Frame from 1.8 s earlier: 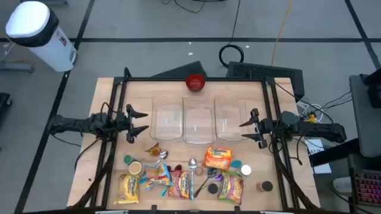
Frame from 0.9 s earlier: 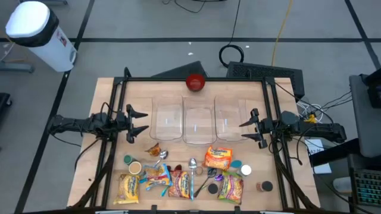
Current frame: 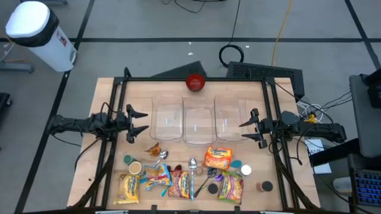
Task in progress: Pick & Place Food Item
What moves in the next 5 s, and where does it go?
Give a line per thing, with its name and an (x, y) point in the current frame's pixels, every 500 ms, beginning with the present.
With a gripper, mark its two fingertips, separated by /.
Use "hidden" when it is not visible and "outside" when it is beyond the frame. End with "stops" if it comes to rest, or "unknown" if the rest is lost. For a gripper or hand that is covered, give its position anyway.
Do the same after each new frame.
robot's right gripper: (240, 136)/(238, 128) (240, 136)/(238, 128) (240, 136)/(238, 128) (247, 133)/(244, 125) (250, 142)/(245, 134) (239, 169)/(232, 160) (218, 165)/(217, 153) (219, 166)/(218, 157) (219, 161)/(219, 155) (218, 159)/(218, 158) (217, 160)/(217, 157)

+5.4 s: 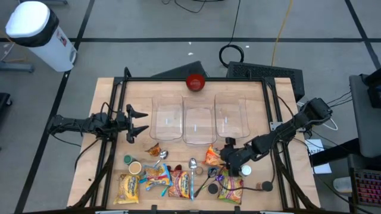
orange noodle packet: (217, 157) (217, 157) (217, 160) (220, 134) (230, 106) (227, 107) (227, 113) stops
robot's right gripper: (220, 164)/(220, 155) (221, 160)/(221, 158) (220, 160)/(220, 160) (226, 132)/(226, 132) (234, 107)/(234, 107) (227, 106)/(227, 106) (224, 106)/(227, 105) (213, 120)/(215, 115) (223, 159)/(218, 150) (229, 175)/(223, 164) (237, 170)/(237, 159)

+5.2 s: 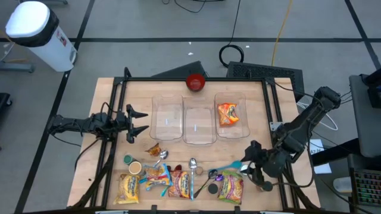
green noodle packet: (231, 187) (231, 187) (231, 187) (231, 187) (231, 187) (231, 187) (231, 187) (231, 187) (231, 187) (230, 186) (229, 174)
robot's right gripper: (242, 172)/(242, 162) (239, 170)/(238, 160) (231, 190)/(228, 179) (233, 188)/(231, 180) (232, 183)/(231, 182) (231, 182)/(231, 182) (225, 181)/(225, 180) (230, 187)/(227, 178) (231, 183)/(229, 179) (231, 183)/(231, 183) (233, 172)/(233, 172)

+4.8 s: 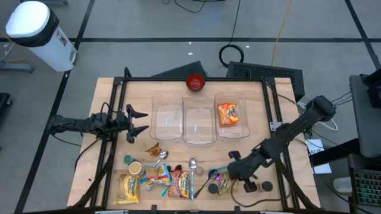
green noodle packet: (228, 182) (230, 155) (229, 117) (231, 112) (233, 108) (233, 106) (234, 106) (235, 105) (236, 104) (238, 101) (238, 101)
clear plastic container: (232, 116) (232, 116) (232, 116) (233, 115) (234, 114) (234, 114) (234, 114) (234, 114) (235, 112) (236, 108) (236, 108)
robot's right gripper: (232, 179)/(232, 179) (235, 149)/(235, 149) (234, 113)/(234, 113) (237, 106)/(237, 106) (236, 100)/(236, 100) (233, 100)/(235, 94) (233, 118)/(233, 110) (231, 125)/(230, 120) (225, 124)/(225, 121) (226, 108)/(226, 106) (227, 118)/(227, 114)

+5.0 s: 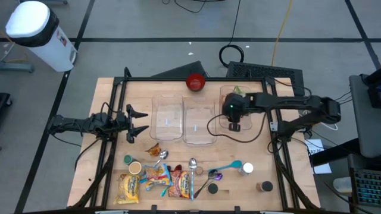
orange noodle packet: hidden (232, 106) (229, 114) (229, 117) stops
green noodle packet: (238, 101) (238, 101) (235, 108) (235, 111) stops
clear plastic container: (236, 108) (236, 109) (234, 117) (233, 120) stops
robot's left gripper: (148, 115)/(149, 126) (148, 115)/(149, 126) (148, 115)/(149, 126) (148, 115)/(149, 126) (148, 115)/(149, 126) (148, 115)/(149, 126) (148, 115)/(149, 126) (148, 114)/(149, 125) (148, 114)/(148, 125) (145, 110)/(145, 120) (145, 117)/(140, 125)
robot's right gripper: (227, 118)/(227, 114) (227, 128)/(227, 126) (227, 137)/(227, 136) (226, 142)/(226, 141) (228, 139)/(228, 139) (232, 142)/(232, 142) (236, 131)/(236, 131) (242, 126)/(242, 126) (245, 120)/(245, 120) stops

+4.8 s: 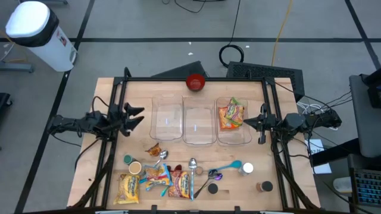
red noodle packet: (179, 184) (179, 184) (179, 184) (179, 184) (179, 184) (180, 184) (180, 184) (185, 164) (190, 144) (195, 123) (195, 119)
robot's left gripper: (145, 109)/(144, 117) (156, 125)/(152, 136) (181, 157)/(178, 170) (187, 175)/(184, 186) (187, 172)/(185, 183) (187, 172)/(186, 180) (187, 174)/(187, 176) (189, 173)/(189, 173) (190, 152)/(190, 152) (194, 118)/(194, 118) (196, 113)/(196, 114)

